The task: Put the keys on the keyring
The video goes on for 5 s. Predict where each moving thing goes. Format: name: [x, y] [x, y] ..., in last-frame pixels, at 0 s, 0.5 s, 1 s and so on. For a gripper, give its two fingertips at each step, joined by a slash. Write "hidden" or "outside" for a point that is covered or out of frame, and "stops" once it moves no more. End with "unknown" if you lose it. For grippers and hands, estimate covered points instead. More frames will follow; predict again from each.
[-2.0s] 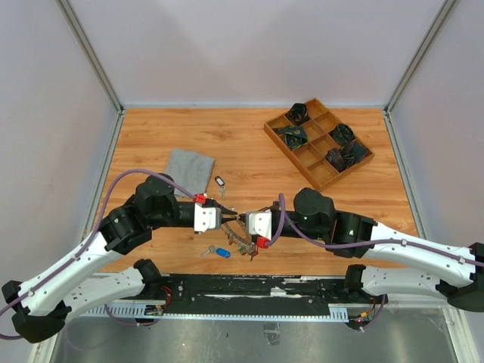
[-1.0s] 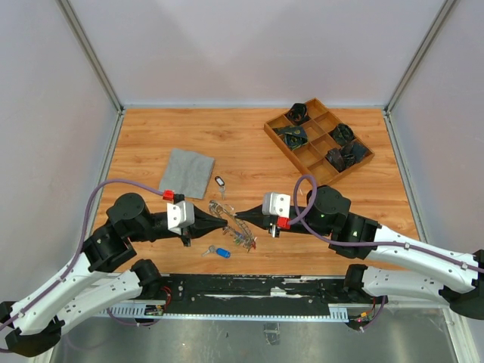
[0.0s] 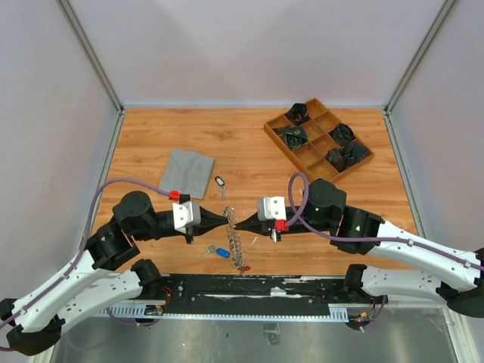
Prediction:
large metal keyring disc: [234, 237] [232, 234] [234, 233] [235, 231] [236, 229] [235, 229] [239, 234] [238, 231] [241, 231] [244, 229] [236, 231]
key with green tag: [238, 261] [231, 261] [235, 257] [240, 253] [241, 252] [233, 259] [238, 264] [238, 256] [242, 251] [245, 240] [247, 238]
robot's left gripper: [230, 221]/[230, 221] [231, 221]/[231, 221] [231, 220]/[232, 222] [228, 217]/[228, 223] [230, 214]/[231, 221] [233, 217]/[234, 223] [234, 221]/[234, 221] [235, 223]/[235, 223] [241, 215]/[241, 215] [238, 212]/[238, 212] [234, 217]/[234, 217]
robot's right gripper: [234, 227]/[234, 227] [232, 226]/[232, 225] [230, 220]/[230, 220] [232, 215]/[232, 214] [234, 217]/[234, 217] [233, 219]/[233, 219] [233, 220]/[233, 219] [241, 221]/[241, 212] [261, 196]/[265, 188] [264, 194]/[268, 186] [262, 197]/[266, 189]

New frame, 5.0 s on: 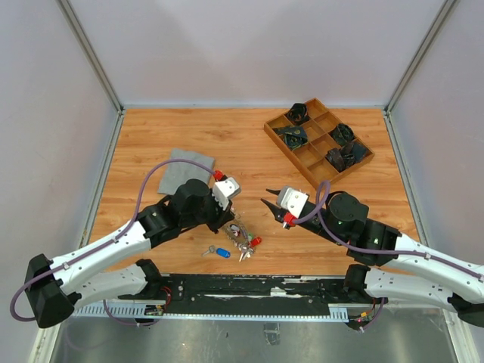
large metal keyring disc: [236, 231] [223, 237] [232, 232] [244, 224] [243, 224] [240, 227] [237, 229] [238, 219] [239, 210] stops
key with green tag: [247, 238] [230, 243] [237, 240] [248, 235] [245, 236] [242, 236] [239, 235] [242, 231] [245, 228] stops
robot's left gripper: [234, 217]/[234, 217] [234, 222]/[234, 222] [235, 217]/[235, 217] [236, 209]/[236, 209] [238, 212]/[238, 212] [238, 211]/[238, 211] [238, 208]/[238, 208] [233, 205]/[237, 209] [232, 203]/[240, 214] [233, 196]/[241, 208] [237, 201]/[243, 214]
robot's right gripper: [262, 197]/[266, 190] [262, 198]/[266, 190] [260, 205]/[263, 199] [248, 226]/[255, 216] [248, 224]/[254, 212] [244, 227]/[248, 219] [245, 225]/[245, 224] [249, 213]/[249, 212] [250, 207]/[251, 206] stops

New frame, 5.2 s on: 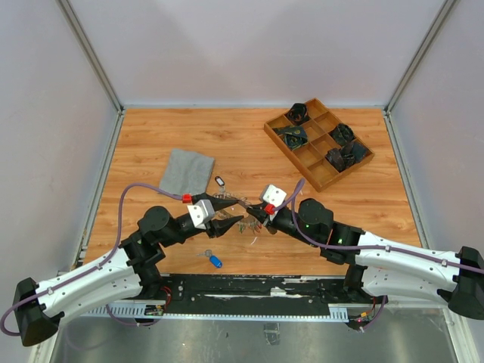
large metal keyring disc: [237, 210] [236, 210] [235, 209] [236, 215] [237, 215] [240, 201] [239, 195] [238, 198] [237, 199] stops
key with green tag: [243, 228] [241, 228] [241, 228] [239, 231] [245, 228] [248, 217] [246, 216] [244, 221] [242, 223] stops
robot's left gripper: [238, 202]/[244, 215] [236, 200]/[242, 212] [236, 199]/[242, 212] [237, 201]/[243, 214] [231, 197]/[238, 210] [227, 199]/[233, 210] [221, 177]/[231, 190] [235, 187]/[241, 199] [240, 189]/[244, 197] [240, 187]/[244, 195] [241, 187]/[244, 192]
robot's right gripper: [247, 209]/[248, 208] [247, 209]/[247, 208] [246, 209]/[246, 208] [243, 213]/[243, 212] [246, 214]/[246, 213] [254, 200]/[254, 199] [251, 193]/[252, 192] [251, 195]/[251, 194] [250, 197]/[250, 196] stops

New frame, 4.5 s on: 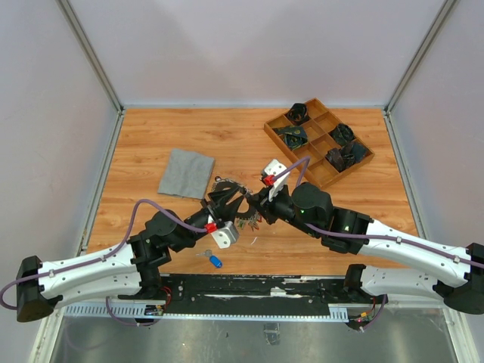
large metal keyring disc: [236, 200] [235, 202] [237, 204] [239, 205] [242, 195] [245, 181] [244, 177] [242, 177] [240, 176] [239, 174] [238, 186]
key with green tag: [241, 224] [240, 225] [242, 225] [244, 225] [246, 221] [245, 211] [244, 208] hidden hidden hidden [234, 234]
robot's left gripper: [240, 187]/[244, 195] [241, 187]/[244, 192] [241, 188]/[244, 193] [227, 187]/[233, 197] [223, 187]/[231, 199] [239, 193]/[249, 209] [248, 188]/[262, 208] [254, 182]/[266, 196] [253, 184]/[262, 193] [252, 185]/[259, 192] [246, 202]/[251, 210]
robot's right gripper: [249, 198]/[250, 197] [247, 199]/[248, 199] [247, 200]/[248, 199] [250, 201]/[251, 200] [256, 196]/[257, 195] [263, 179]/[264, 179] [258, 180]/[259, 180] [256, 181]/[257, 181] [255, 180]/[256, 180] [249, 180]/[254, 177] [261, 196]/[268, 186]

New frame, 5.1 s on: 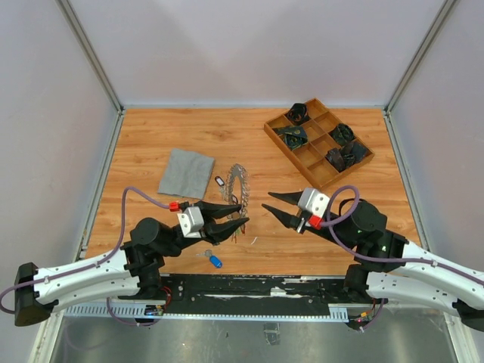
large metal keyring disc: [237, 191] [236, 190] [235, 190] [235, 190] [235, 190] [235, 190] [237, 191] [237, 191] [237, 193] [262, 211] [256, 216]
key with green tag: [234, 234] [236, 232] [238, 232] [245, 244] [260, 249] [268, 252] stops
robot's left gripper: [245, 207]/[249, 217] [243, 208]/[246, 217] [242, 203]/[245, 212] [242, 203]/[245, 212] [242, 203]/[245, 212] [242, 202]/[246, 211] [244, 203]/[247, 212] [244, 204]/[247, 212] [244, 206]/[247, 215] [240, 213]/[245, 231] [246, 222]/[248, 233]
robot's right gripper: [262, 203]/[266, 194] [250, 206]/[253, 196] [243, 191]/[250, 179] [240, 189]/[246, 179] [241, 191]/[245, 185] [242, 194]/[245, 188] [241, 189]/[243, 185] [242, 186]/[243, 185] [246, 187]/[246, 186] [259, 196]/[259, 195] [257, 208]/[257, 208]

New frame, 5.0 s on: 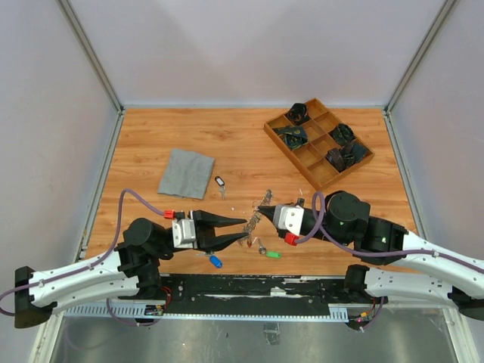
large metal keyring disc: [256, 216] [251, 219] [258, 226] [248, 224] [251, 222] [253, 229] [248, 236] [252, 232] [254, 238] [254, 236] [249, 232]
robot's left gripper: [247, 221]/[249, 232] [250, 216]/[252, 224] [249, 214]/[251, 222] [251, 215]/[253, 222] [252, 217]/[252, 217] [250, 217]/[250, 217] [250, 221]/[250, 221] [252, 226]/[252, 226] [251, 227]/[251, 227] [251, 228]/[251, 228] [243, 216]/[245, 226]
robot's right gripper: [257, 209]/[257, 208] [255, 213]/[255, 212] [254, 215]/[254, 215] [251, 215]/[251, 215] [252, 217]/[252, 216] [261, 222]/[261, 213] [255, 227]/[255, 218] [254, 232]/[254, 224] [253, 233]/[252, 227] [252, 228]/[252, 227] [252, 223]/[252, 222]

